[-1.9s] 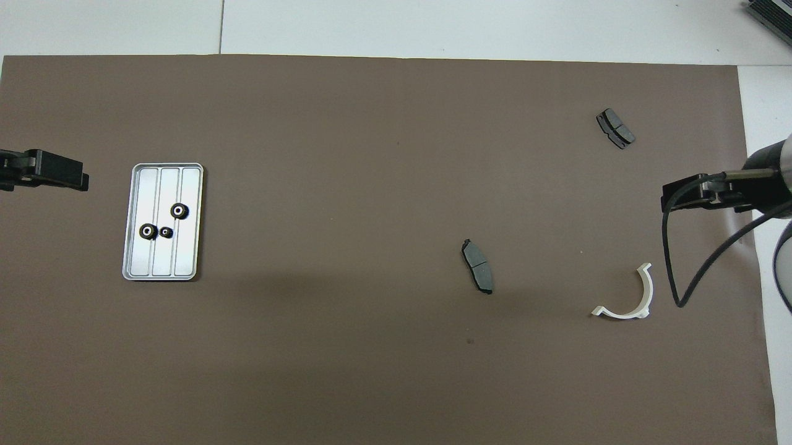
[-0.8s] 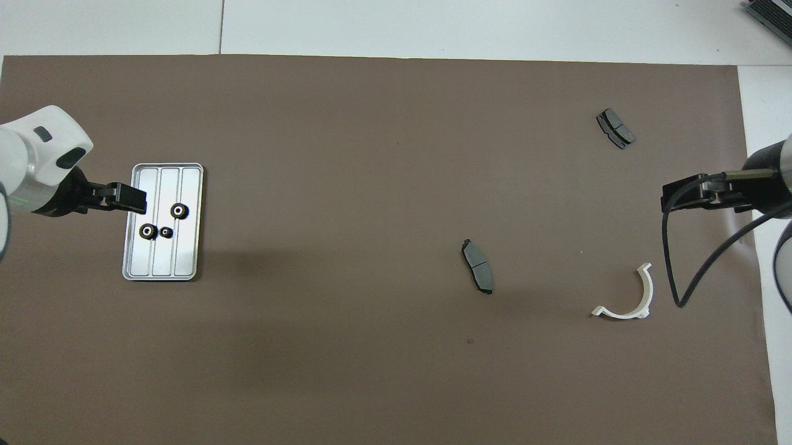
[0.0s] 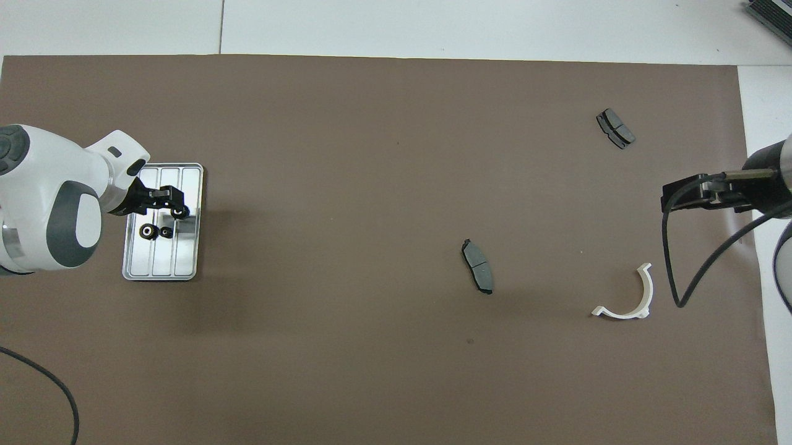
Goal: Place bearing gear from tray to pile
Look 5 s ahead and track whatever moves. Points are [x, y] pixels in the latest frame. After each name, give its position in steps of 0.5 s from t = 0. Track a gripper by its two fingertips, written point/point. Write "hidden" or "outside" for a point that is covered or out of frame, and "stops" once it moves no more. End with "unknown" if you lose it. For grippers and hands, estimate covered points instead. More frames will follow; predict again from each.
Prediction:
large black bearing gear: [179, 211] [179, 211] [179, 211] [180, 211] [203, 207] [259, 196] [322, 201] [369, 219] [356, 229] [356, 229] hidden
robot's left gripper: [176, 202]/[140, 206] [183, 205]/[156, 208] [190, 205]/[166, 208] [187, 207]/[168, 209] [186, 207]/[170, 209] [214, 181]/[197, 185] [328, 208]/[312, 212] [363, 220]/[337, 226] [349, 204]/[319, 212] [244, 180]/[215, 188] [185, 204]/[157, 208]
robot's right gripper: [737, 203]/[669, 203] [737, 203]/[669, 203] [738, 203]/[669, 203] [737, 203]/[669, 203] [737, 203]/[669, 203] [737, 203]/[669, 203] [737, 202]/[669, 203] [735, 202]/[666, 203] [703, 196]/[637, 196] [557, 200]/[500, 191] [429, 222]/[384, 206]

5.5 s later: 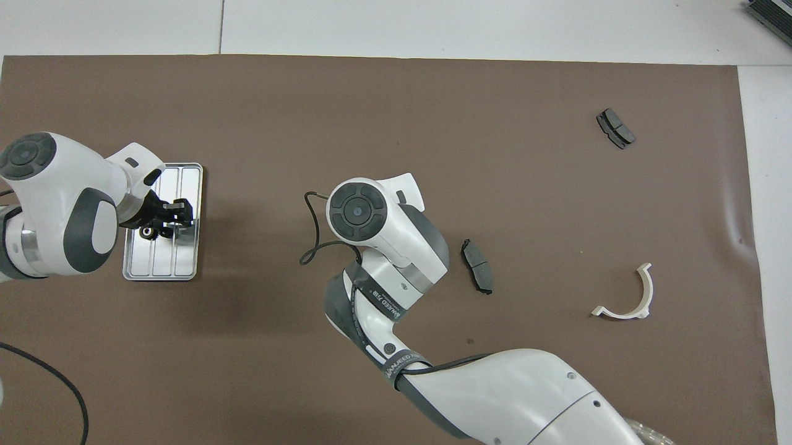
small black bearing gear: [166, 232] [166, 232] [166, 232] [166, 232] [208, 218] [257, 202] [345, 226] hidden hidden [348, 242] [348, 242]
robot's left gripper: [185, 218]/[159, 222] [173, 221]/[148, 225] [175, 227]/[156, 230] [173, 228]/[162, 229] [168, 213]/[156, 214] [235, 196]/[224, 197] [340, 227]/[329, 229] [364, 232]/[332, 236] [309, 204]/[277, 213] [179, 193]/[144, 200] [162, 218]/[129, 223]
robot's right gripper: [394, 219]/[354, 202] [380, 224]/[339, 209] [374, 233]/[341, 224] [366, 229]/[351, 225] [375, 216]/[360, 212] [447, 192]/[431, 189] [539, 209]/[523, 209] [595, 222]/[579, 223] [618, 228]/[602, 229] [626, 217]/[586, 221] [525, 218]/[481, 213]

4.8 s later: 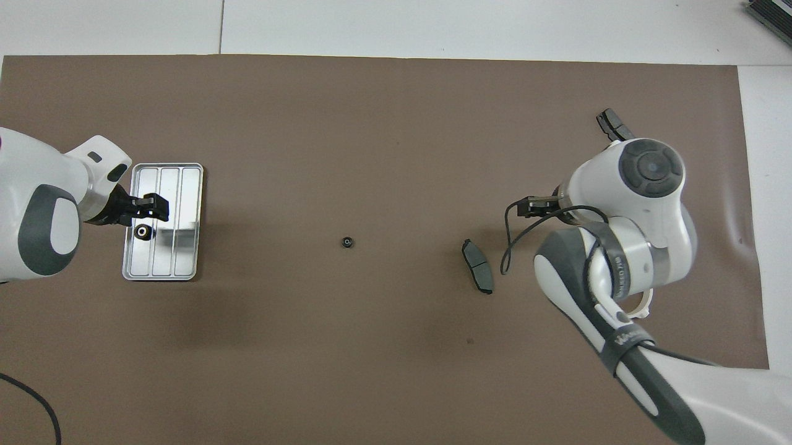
large black bearing gear: [144, 231] [144, 231] [144, 231] [144, 231] [146, 228] [161, 205] [231, 199] [322, 208] [379, 241] [365, 252] [365, 252]
robot's left gripper: [161, 212]/[126, 217] [161, 224]/[128, 228] [158, 229]/[126, 233] [152, 230]/[132, 232] [150, 226]/[134, 228] [163, 201]/[146, 202] [216, 195]/[200, 197] [311, 210]/[295, 215] [369, 243]/[352, 248] [373, 221]/[332, 233] [246, 178]/[196, 189]
robot's right gripper: [574, 210]/[529, 210] [456, 229]/[413, 217] [391, 234]/[352, 219] [372, 241]/[339, 230] [370, 242]/[341, 233] [361, 240]/[347, 236] [366, 236]/[356, 234] [437, 193]/[426, 192] [507, 159]/[496, 160] [545, 152]/[535, 152] [550, 153]/[516, 154]

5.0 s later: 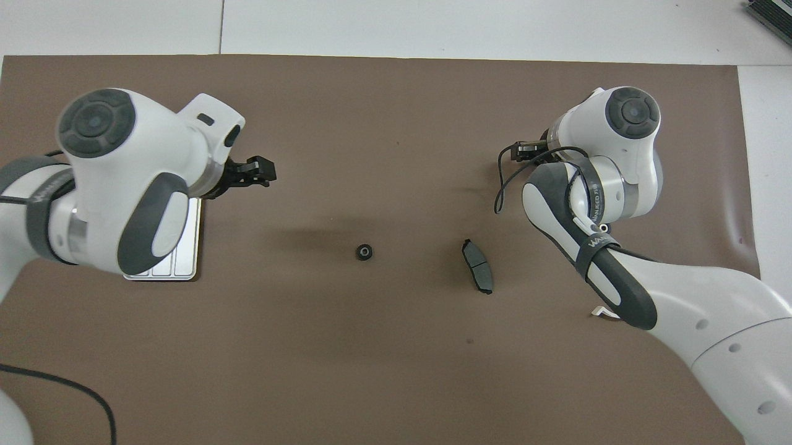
large black bearing gear: [365, 252] [365, 252] [365, 252] hidden hidden hidden hidden hidden hidden [546, 244] [546, 244]
robot's left gripper: [259, 177]/[209, 189] [152, 193]/[92, 198] [125, 195]/[56, 199] [133, 196]/[65, 200] [129, 196]/[61, 200] stops
robot's right gripper: [552, 153]/[521, 154] [474, 176]/[432, 171] [412, 220]/[369, 212] [391, 241]/[348, 238] [391, 249]/[350, 247] [384, 250]/[352, 248] [376, 249]/[360, 248] [424, 222]/[407, 220] [508, 224]/[491, 225] [557, 234]/[541, 236] [573, 228]/[532, 232]

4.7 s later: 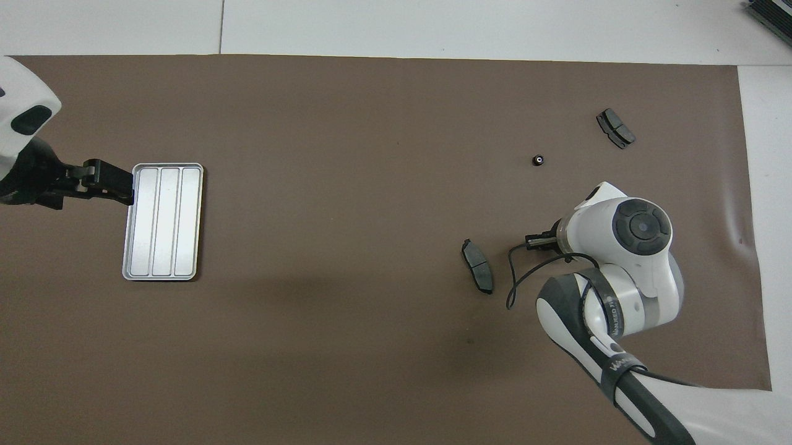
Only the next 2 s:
robot's right gripper: [562, 236]/[538, 239] [589, 207]/[542, 210] [658, 160]/[598, 160] [703, 186]/[634, 186] [701, 208]/[633, 206]

